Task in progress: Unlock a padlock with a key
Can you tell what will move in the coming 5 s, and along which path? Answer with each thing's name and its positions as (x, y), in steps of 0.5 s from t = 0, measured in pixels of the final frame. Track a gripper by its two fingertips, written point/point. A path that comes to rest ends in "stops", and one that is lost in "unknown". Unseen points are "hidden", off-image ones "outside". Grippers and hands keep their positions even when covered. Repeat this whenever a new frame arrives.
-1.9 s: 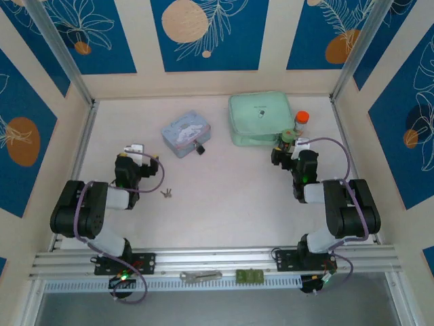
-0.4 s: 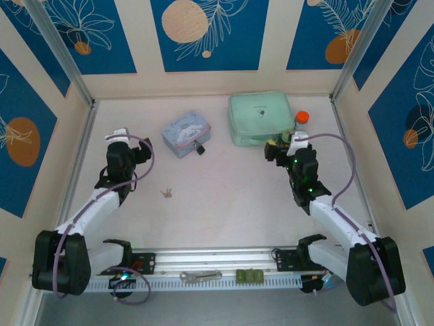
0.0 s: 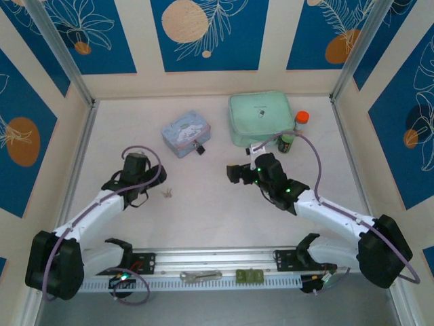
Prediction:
bunch of small silver keys: (167, 194) hidden hidden hidden (178, 191) (180, 191) (182, 190) (181, 189) (179, 189) (184, 191) (200, 188)
left gripper: (165, 175)/(157, 168) (176, 195)/(169, 187) (186, 195)/(180, 187) (168, 183)/(163, 178) (158, 175)/(152, 170) (159, 174)/(153, 168) (161, 176)/(155, 171) (163, 177)/(157, 172) (163, 177)/(158, 172) (171, 178)/(165, 174) (185, 178)/(180, 173)
right gripper: (228, 168)/(235, 164) (222, 176)/(229, 171) (225, 173)/(231, 168) (196, 184)/(197, 179) (179, 192)/(175, 187) (182, 194)/(178, 187) (186, 192)/(182, 186) (183, 191)/(180, 186) (181, 189)/(178, 185) (184, 191)/(182, 187) (201, 187)/(200, 183)

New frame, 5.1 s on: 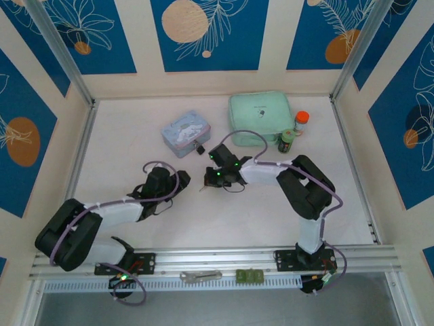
bunch of small silver keys: (205, 187) (216, 192) hidden hidden (217, 192) (221, 193) (222, 200) (222, 202) (223, 202) (223, 202) (223, 199)
left gripper: (189, 177)/(184, 172) (194, 173)/(189, 168) (191, 169)/(186, 164) (192, 169)/(187, 164) (195, 170)/(189, 165) (204, 174)/(199, 169) (205, 174)/(200, 169) (202, 172)/(198, 167) (200, 171)/(196, 166) (200, 171)/(195, 165) (204, 173)/(200, 167)
right gripper: (206, 185)/(205, 181) (216, 196)/(214, 190) (216, 194)/(212, 189) (218, 193)/(215, 189) (220, 193)/(217, 189) (224, 191)/(223, 188) (226, 201)/(224, 197) (224, 203)/(220, 198) (223, 204)/(219, 200) (223, 203)/(220, 200) (225, 197)/(224, 194)

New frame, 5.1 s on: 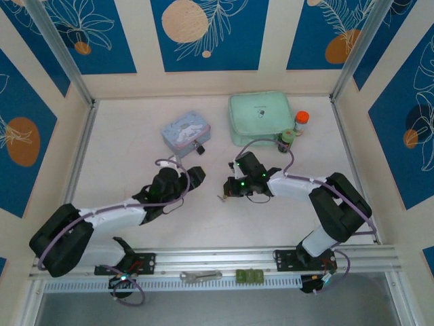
left gripper: (205, 173)/(201, 167) (210, 177)/(206, 170) (205, 175)/(201, 170) (203, 174)/(199, 169) (207, 176)/(203, 171) (214, 181)/(210, 175) (215, 180)/(211, 174) (213, 177)/(208, 171) (209, 176)/(205, 170) (210, 177)/(206, 171) (213, 179)/(209, 173)
right gripper: (226, 196)/(224, 192) (226, 190)/(224, 185) (223, 200)/(220, 195) (219, 200)/(216, 195) (223, 199)/(221, 194) (228, 198)/(226, 193) (226, 202)/(224, 196) (223, 205)/(220, 199) (223, 202)/(221, 196) (226, 199)/(224, 195) (231, 197)/(229, 193)

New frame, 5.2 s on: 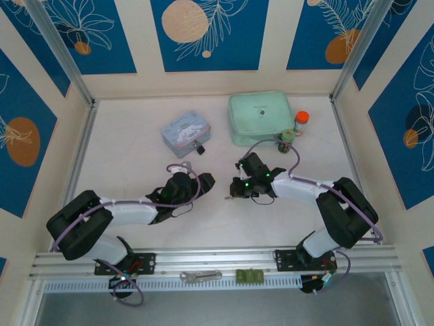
bunch of small silver keys: (231, 197) hidden hidden (226, 196) (231, 190) (226, 189) (222, 192) hidden hidden hidden hidden
left gripper: (214, 179)/(210, 174) (212, 177)/(208, 171) (210, 175)/(206, 170) (210, 175)/(206, 169) (215, 176)/(211, 171) (216, 175)/(212, 170) (209, 172)/(205, 166) (199, 170)/(195, 164) (196, 170)/(191, 165) (196, 172)/(191, 166) (206, 176)/(202, 170)
right gripper: (233, 196)/(231, 193) (230, 203)/(227, 198) (228, 204)/(225, 199) (228, 197)/(226, 193) (233, 189)/(231, 185) (227, 187)/(226, 184) (225, 193)/(223, 189) (218, 197)/(215, 191) (218, 196)/(215, 191) (220, 195)/(217, 190) (225, 190)/(223, 186)

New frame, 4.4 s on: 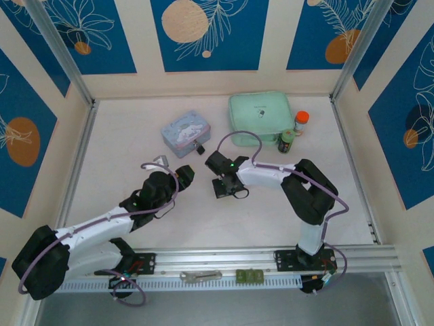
left gripper: (194, 171)/(189, 166) (204, 175)/(200, 170) (214, 179)/(210, 174) (221, 181)/(217, 175) (223, 179)/(219, 174) (224, 178)/(220, 173) (225, 178)/(222, 174) (226, 177)/(224, 174) (227, 175)/(226, 173) (226, 173)/(224, 171) (224, 171)/(223, 169)
right gripper: (219, 196)/(216, 191) (224, 191)/(222, 187) (229, 186)/(227, 182) (232, 183)/(230, 180) (231, 182)/(230, 180) (230, 182)/(228, 179) (228, 181)/(226, 179) (225, 181)/(225, 178) (224, 180)/(223, 178) (225, 179)/(225, 176) (226, 178)/(226, 174)

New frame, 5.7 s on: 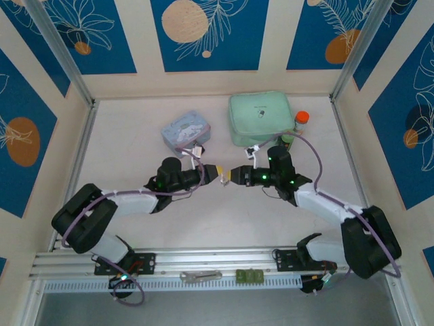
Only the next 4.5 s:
bunch of small silver keys: (224, 180) (214, 181) (208, 183) (209, 184) (210, 181) (212, 177) (213, 176) (214, 171) (216, 169) (220, 171)
left gripper: (222, 170)/(221, 167) (212, 172)/(210, 167) (207, 172)/(205, 166) (208, 170)/(205, 164) (212, 165)/(208, 159) (215, 157)/(213, 154) (218, 160)/(218, 156) stops
right gripper: (227, 177)/(227, 174) (215, 183)/(213, 179) (208, 187)/(205, 182) (210, 188)/(207, 183) (212, 184)/(210, 180) (214, 177)/(213, 174) (215, 176)/(214, 173) (219, 174)/(219, 171) (222, 173)/(222, 169) (219, 171)/(219, 167)

